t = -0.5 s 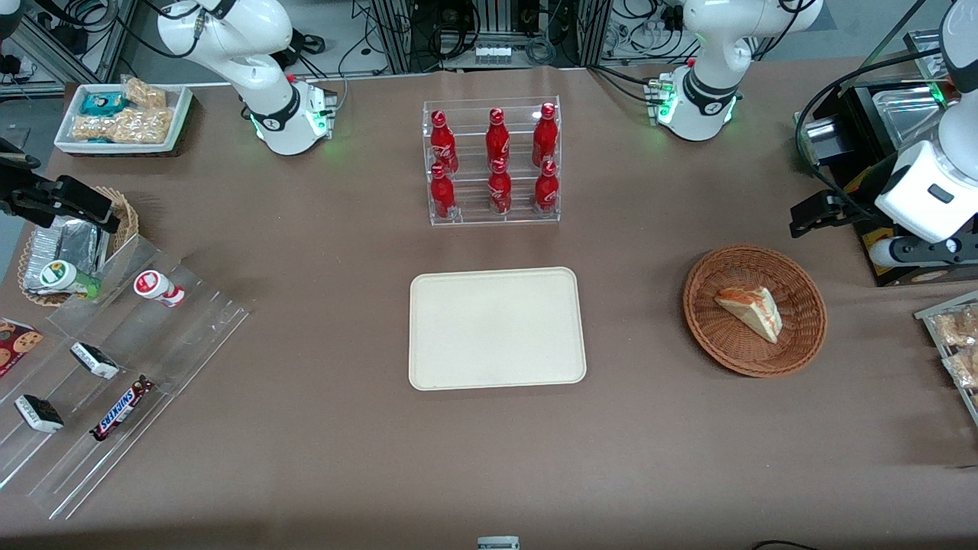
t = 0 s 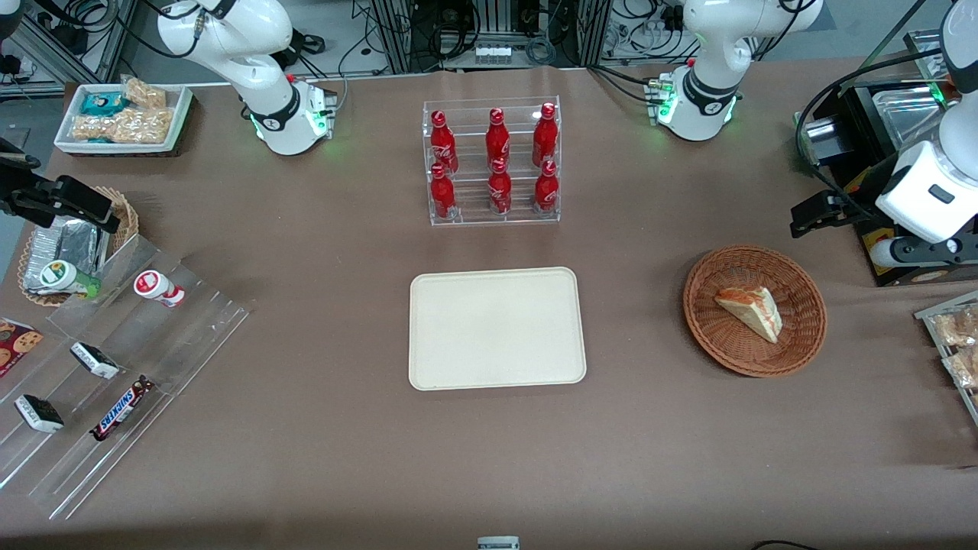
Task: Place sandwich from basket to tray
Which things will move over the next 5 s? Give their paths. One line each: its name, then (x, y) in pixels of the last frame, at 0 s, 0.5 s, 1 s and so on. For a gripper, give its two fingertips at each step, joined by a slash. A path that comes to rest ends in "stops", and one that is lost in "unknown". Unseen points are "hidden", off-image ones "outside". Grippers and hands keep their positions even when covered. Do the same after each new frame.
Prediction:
triangular sandwich: (752, 312) (752, 312) (752, 312) (752, 312) (752, 312) (751, 313) (719, 317) (648, 321) (561, 325) (504, 321) (501, 324)
gripper: (797, 231)/(860, 227) (793, 239)/(854, 235) (799, 278)/(856, 270) (768, 294)/(814, 281) (757, 306)/(783, 275) (754, 315)/(765, 281) (757, 314)/(762, 301) (679, 311)/(683, 305) (561, 303)/(568, 301) (507, 297)/(514, 297) (501, 304)/(512, 302)

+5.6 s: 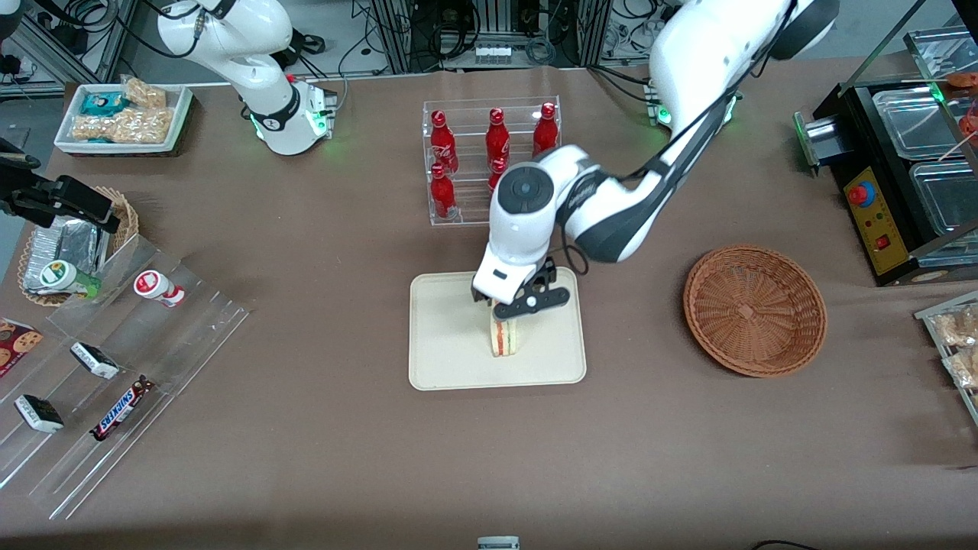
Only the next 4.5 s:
gripper: (492, 302)/(536, 291) (563, 309)/(610, 291) (624, 317)/(673, 299) (693, 299)/(747, 285) (756, 262)/(819, 261) (807, 245)/(876, 249) (814, 241)/(882, 244) (818, 238)/(887, 242) (810, 239)/(876, 243) (804, 239)/(869, 244)

